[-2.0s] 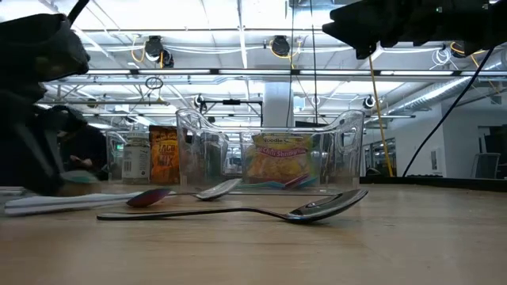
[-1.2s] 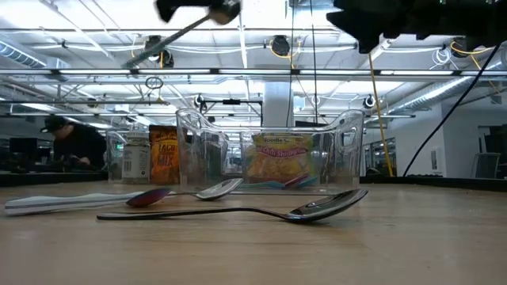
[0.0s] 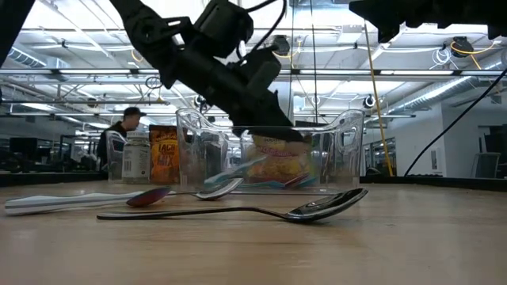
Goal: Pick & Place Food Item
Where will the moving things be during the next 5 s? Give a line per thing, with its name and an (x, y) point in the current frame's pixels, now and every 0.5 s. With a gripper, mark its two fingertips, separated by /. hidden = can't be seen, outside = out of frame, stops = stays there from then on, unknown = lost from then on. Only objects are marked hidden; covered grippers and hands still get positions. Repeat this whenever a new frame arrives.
spoon with pale blue handle: (258, 161) (262, 184) stops
spoon with white handle: (124, 198) (124, 198) (124, 198) (124, 198) (124, 198) (126, 195) (128, 193) (158, 133) (196, 59) (240, 14) (270, 68)
iridescent purple spoon: (130, 198) (130, 198) (130, 198) (130, 198) (130, 198) (126, 197) (122, 196) stops
robot's left gripper: (298, 131)/(298, 131) (297, 136)/(298, 135) (290, 75)/(294, 66) (230, 97)/(228, 73) (196, 116)/(198, 92) (174, 196)/(189, 192) (166, 203)/(173, 203) (174, 197)/(175, 197) (222, 70)/(222, 68) (257, 2)/(257, 1) (281, 53)/(281, 52)

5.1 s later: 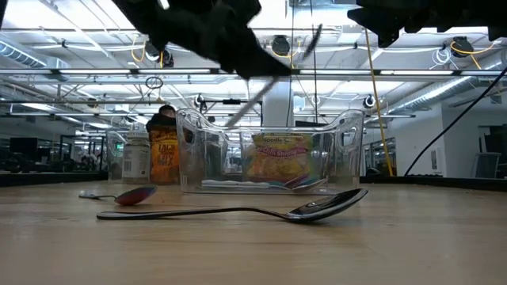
spoon with white handle: (276, 79) (288, 133) (288, 140) (277, 152) (266, 164) (262, 174) (259, 183) stops
dark metal spoon: (235, 210) (235, 210) (235, 210) (235, 210) (235, 210) (235, 210) (235, 210) (235, 210) (235, 210) (235, 210) (247, 151)
robot's left gripper: (286, 67)/(286, 67) (302, 119)/(302, 119) (300, 131)/(300, 131) (289, 148)/(289, 148) (282, 157)/(282, 157) (278, 161)/(278, 161) (273, 108)/(276, 101) (211, 48)/(191, 21) (256, 79)/(238, 59) (262, 195)/(248, 198) (246, 219)/(242, 222)

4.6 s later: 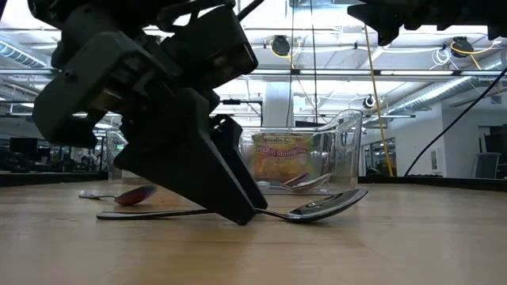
dark metal spoon: (235, 210) (250, 136) (265, 63) (241, 14) (244, 51) (260, 107) (261, 146) (260, 176) (258, 185) stops
robot's left gripper: (262, 202)/(250, 208) (244, 220)/(243, 221) (275, 127)/(275, 127) outside (254, 50)/(254, 49) (270, 129)/(270, 129) (271, 164)/(271, 164) (270, 164)/(271, 164) (270, 95)/(273, 89) (231, 29)/(222, 8) (152, 101)/(130, 93)
robot's right gripper: outside/(348, 10) outside/(348, 10) outside/(348, 10) outside/(348, 11) outside/(348, 12) (352, 9)/(346, 20) stops

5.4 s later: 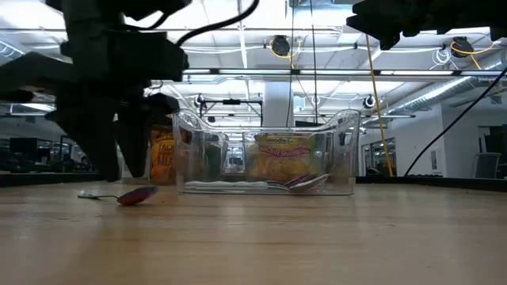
spoon with pale blue handle: (254, 187) (271, 188) stops
spoon with white handle: (256, 184) (273, 185) (273, 185) (273, 185) (273, 185) (273, 185) (273, 185) (273, 185) (272, 185) (275, 185) (276, 185)
dark metal spoon: (260, 185) (276, 186) stops
iridescent purple spoon: (120, 196) (120, 196) (120, 196) (119, 196) (119, 196) (182, 100) (254, 39) (285, 97) (289, 156) (286, 181) (285, 184)
clear plastic bin: (266, 154) (281, 154) stops
robot's left gripper: (140, 175)/(117, 178) (156, 173)/(138, 177) (150, 165)/(127, 164) (128, 196)/(105, 199) (130, 196)/(129, 196) (181, 109)/(180, 108) (267, 15)/(267, 15) (291, 91)/(290, 91) (298, 158)/(298, 158) (296, 154)/(296, 156) (268, 45)/(266, 35)

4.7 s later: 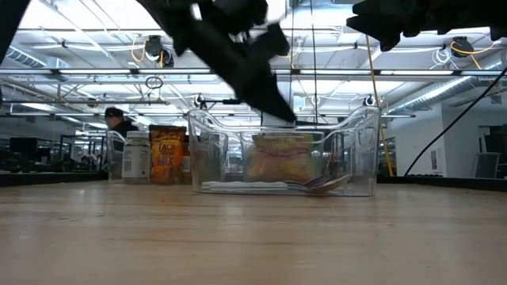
robot's left gripper: (293, 119)/(294, 118) (241, 12)/outside (166, 45)/(164, 37) (136, 67)/(133, 59) (134, 74)/(129, 68) stops
robot's right gripper: (352, 10)/(346, 22) (352, 10)/(346, 22) (352, 10)/(346, 22) (352, 10)/(346, 22) (354, 24)/(347, 34) (391, 20)/(383, 30) (401, 51)/(389, 62) (414, 62)/(399, 72) (414, 66)/(399, 77) stops

